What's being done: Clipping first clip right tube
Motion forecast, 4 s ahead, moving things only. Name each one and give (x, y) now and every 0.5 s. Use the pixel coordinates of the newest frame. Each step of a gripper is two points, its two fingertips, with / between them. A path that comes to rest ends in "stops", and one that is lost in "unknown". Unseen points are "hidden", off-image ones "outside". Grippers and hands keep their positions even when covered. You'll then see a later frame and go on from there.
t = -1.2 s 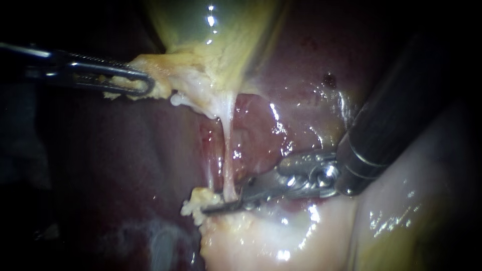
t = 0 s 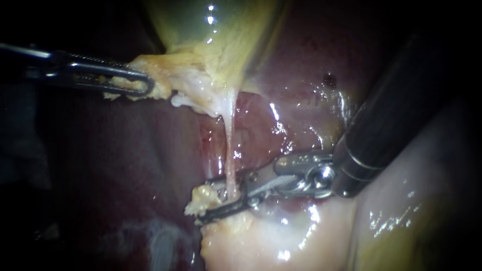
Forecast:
white surgical clip: (221, 199) (227, 193) (235, 187) (240, 182) (240, 182) (232, 199) (225, 209) (219, 213) (215, 213)
thin pink tissue tube: (230, 155) (233, 154) (237, 153) (238, 152) (237, 153) (232, 157) (227, 160) (223, 163) (221, 164)
right gripper: (196, 221)/(206, 184) (205, 215)/(210, 177) (213, 208)/(216, 172) (217, 202)/(221, 166) (216, 203)/(221, 166) (209, 220)/(208, 184) (202, 232)/(199, 195) (195, 236)/(193, 199) (189, 233)/(190, 199)

